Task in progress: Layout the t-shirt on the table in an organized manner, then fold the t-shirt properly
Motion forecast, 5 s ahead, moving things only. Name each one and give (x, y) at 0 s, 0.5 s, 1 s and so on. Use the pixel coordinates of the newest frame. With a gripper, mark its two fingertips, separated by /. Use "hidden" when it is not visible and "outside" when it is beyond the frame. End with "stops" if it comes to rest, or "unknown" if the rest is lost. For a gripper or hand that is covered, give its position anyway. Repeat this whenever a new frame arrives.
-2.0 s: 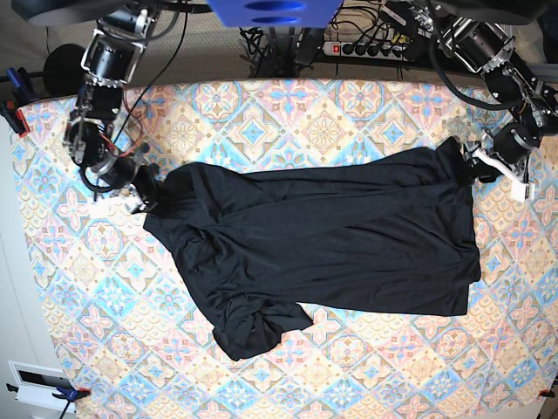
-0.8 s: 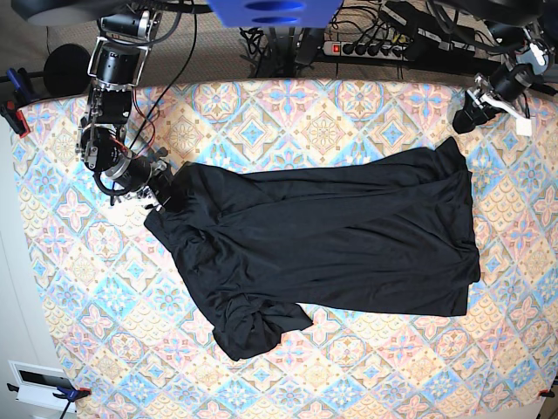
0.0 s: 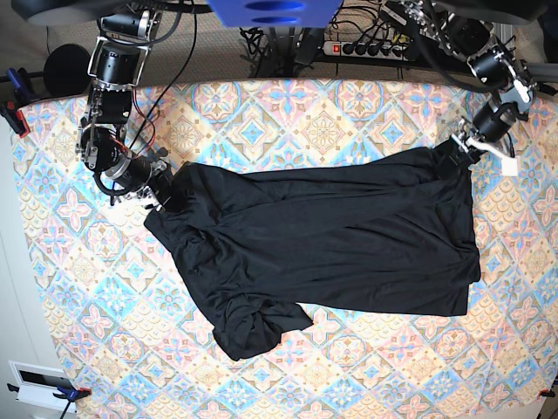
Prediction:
black t-shirt: (324, 241) (324, 241) (326, 239) (329, 236) (324, 222) (323, 213) (322, 210) (320, 207) stops
robot's left gripper: (452, 166)/(440, 174) (455, 181)/(445, 188) (457, 171)/(457, 171) (494, 147)/(493, 147) (496, 127)/(495, 127) (493, 108)/(493, 109) (494, 101)/(494, 101) (495, 99)/(494, 99) (495, 93)/(495, 93) (501, 94)/(490, 97) (518, 95)/(503, 103)
robot's right gripper: (190, 194)/(189, 194) (190, 194)/(189, 194) (189, 191)/(188, 190) (185, 189)/(184, 188) (176, 161)/(175, 160) (166, 145)/(166, 144) (168, 135)/(167, 134) (164, 123)/(163, 123) (164, 120)/(164, 120) (167, 124)/(161, 119) (115, 135)/(105, 126)

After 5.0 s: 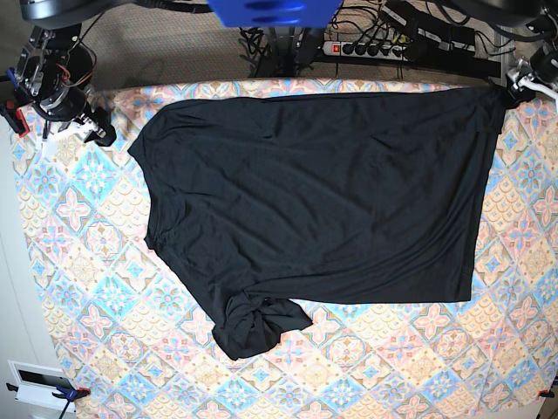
robot's left gripper: (518, 95)/(503, 103) (535, 100)/(526, 111) (531, 97)/(515, 106) (521, 100)/(502, 107) (520, 100)/(501, 107) (520, 99)/(501, 107) (513, 90)/(495, 98) stops
robot's right gripper: (115, 135)/(105, 126) (114, 141)/(104, 133) (115, 134)/(105, 126) (125, 115)/(114, 108) (133, 117)/(122, 112) (149, 105)/(138, 100) (166, 103)/(155, 98) (172, 101)/(162, 95) (189, 100)/(179, 94) stops

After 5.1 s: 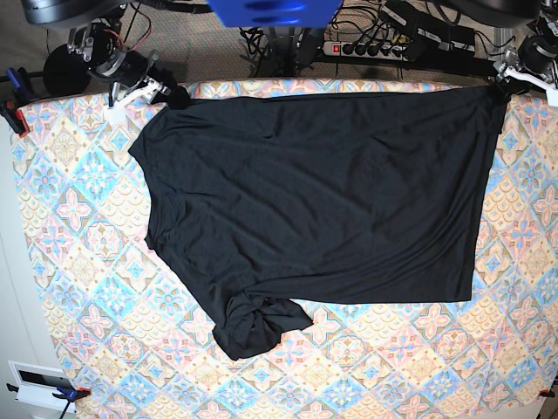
robot's left gripper: (513, 90)/(495, 98) (508, 88)/(491, 96) (508, 88)/(491, 96) (508, 88)/(491, 96) (508, 88)/(491, 96) (508, 88)/(491, 96) (508, 88)/(491, 96) (508, 88)/(491, 97) (499, 91)/(481, 99) (482, 100)/(468, 108) (495, 108)/(483, 115)
robot's right gripper: (189, 99)/(182, 94) (189, 124)/(182, 118) (189, 112)/(183, 106) (161, 123)/(156, 116) (154, 114)/(149, 107) (169, 106)/(163, 98) (180, 104)/(173, 98) (184, 105)/(178, 98) (183, 103)/(183, 103) (182, 120)/(182, 120) (182, 119)/(182, 119)

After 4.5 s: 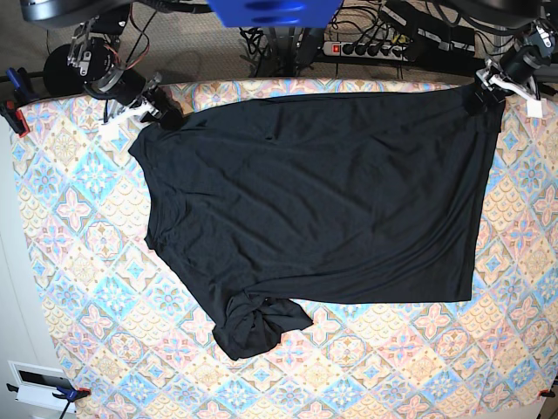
robot's left gripper: (482, 100)/(468, 108) (495, 108)/(483, 115) (526, 95)/(516, 107) (507, 95)/(498, 108) (506, 107)/(497, 117) (509, 109)/(500, 119) (522, 118)/(513, 129) (507, 115)/(502, 128) (485, 110)/(478, 121) (479, 97)/(471, 105) (469, 103)/(469, 104)

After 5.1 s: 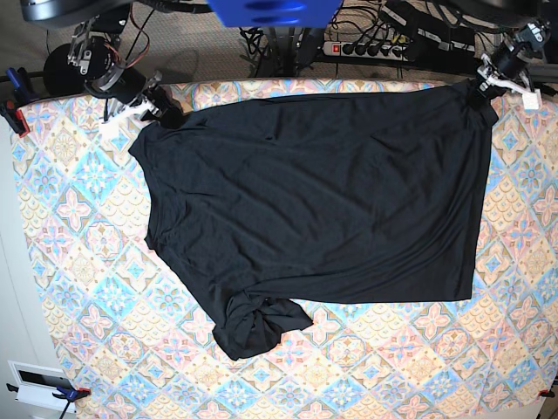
black t-shirt: (319, 204) (317, 214) (316, 223) (314, 229) stops
robot's left gripper: (469, 107)/(469, 107) (469, 138)/(468, 138) (470, 162)/(470, 163) (485, 183)/(485, 184) (480, 174)/(481, 192) (479, 174)/(484, 195) (514, 164)/(512, 183) (514, 151)/(512, 169) (513, 148)/(511, 167) (509, 136)/(506, 155) (493, 152)/(489, 171)
robot's right gripper: (182, 119)/(181, 119) (177, 158)/(177, 158) (182, 187)/(182, 187) (177, 171)/(177, 171) (179, 174)/(173, 169) (142, 203)/(130, 195) (127, 167)/(122, 154) (138, 154)/(133, 140) (164, 156)/(158, 145) (164, 149)/(164, 148) (164, 149)/(164, 148)

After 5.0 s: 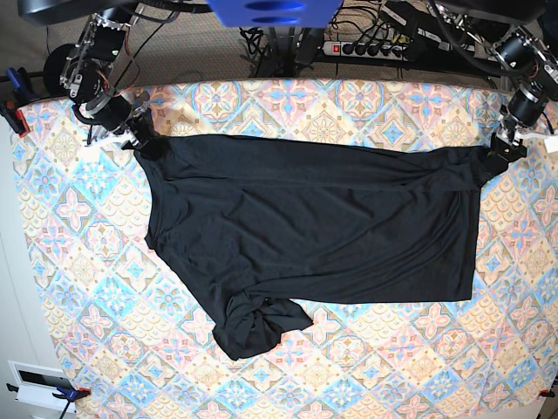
black t-shirt: (312, 228) (312, 228) (312, 228) (312, 228) (312, 224) (314, 202) (316, 188) stops
robot's left gripper: (493, 152)/(489, 171) (495, 140)/(491, 159) (485, 163)/(483, 184) (468, 177)/(466, 184) (465, 161)/(464, 162) (474, 116)/(474, 118) (488, 106)/(488, 108) (489, 104)/(488, 106) (499, 100)/(496, 115) (510, 72)/(511, 91) outside
robot's right gripper: (164, 149)/(164, 148) (164, 149)/(164, 148) (164, 149)/(164, 148) (165, 148)/(164, 148) (165, 145)/(165, 144) (163, 128)/(162, 128) (151, 118)/(150, 117) (151, 114)/(151, 113) (145, 120)/(140, 110) (120, 118)/(116, 107) (90, 179)/(80, 172)

